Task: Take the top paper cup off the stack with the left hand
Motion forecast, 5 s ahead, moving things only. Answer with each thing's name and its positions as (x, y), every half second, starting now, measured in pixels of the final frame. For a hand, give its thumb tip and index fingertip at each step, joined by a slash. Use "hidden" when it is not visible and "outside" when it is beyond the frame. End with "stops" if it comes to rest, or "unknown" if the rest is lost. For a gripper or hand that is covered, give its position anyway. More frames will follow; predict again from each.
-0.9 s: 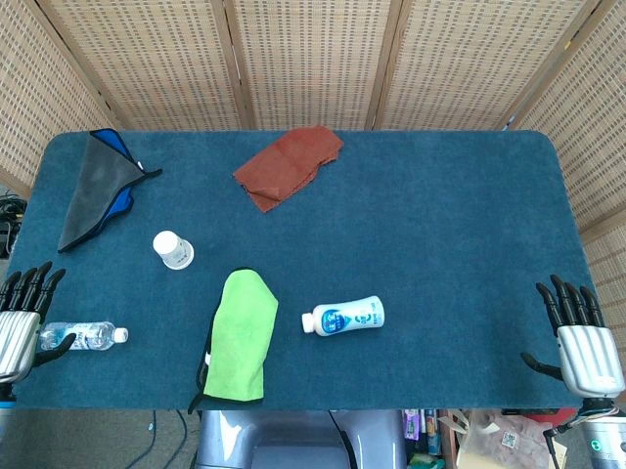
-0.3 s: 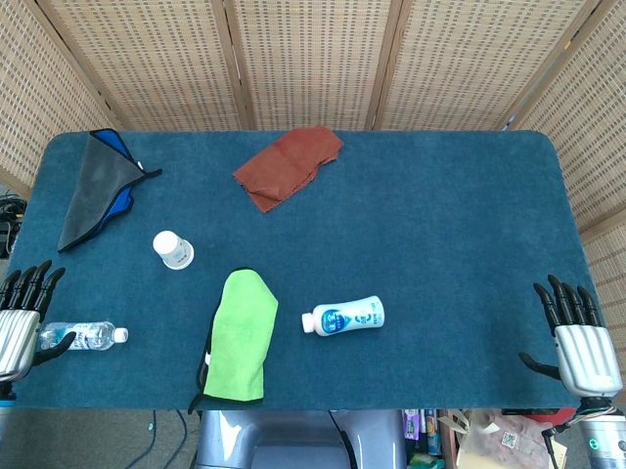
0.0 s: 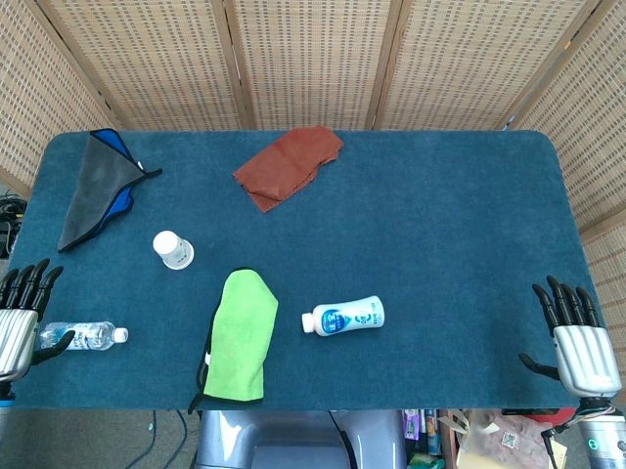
white paper cup: (173, 250) (173, 250) (173, 250) (173, 250) (173, 250) (173, 250) (173, 250) (173, 250) (173, 250) (163, 239) (119, 225)
left robot hand: (73, 331)/(62, 267) (84, 302)/(73, 246) (103, 272)/(103, 221) (130, 264)/(131, 216) (147, 261)/(149, 220) (154, 260)/(158, 221) (163, 258)/(166, 222) (168, 258)/(169, 228) (167, 257)/(168, 229) (157, 248)/(157, 218) (112, 235)/(111, 201)

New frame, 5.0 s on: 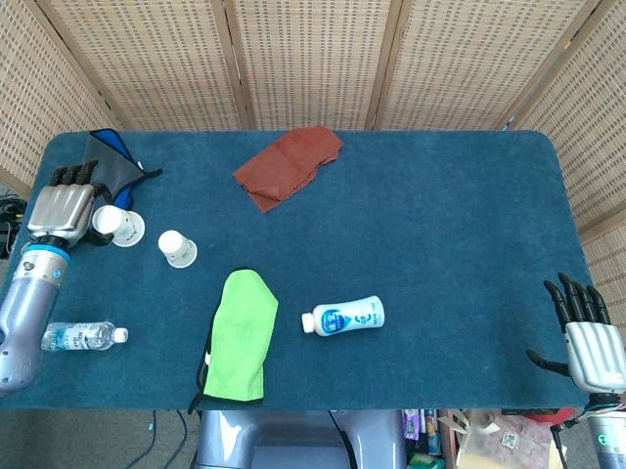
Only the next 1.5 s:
white paper cup: (119, 225) (102, 247) (128, 260) (141, 265)
left robot hand: (112, 235)/(111, 201) (95, 257)/(94, 224) (120, 269)/(120, 240) (134, 272)/(134, 220)

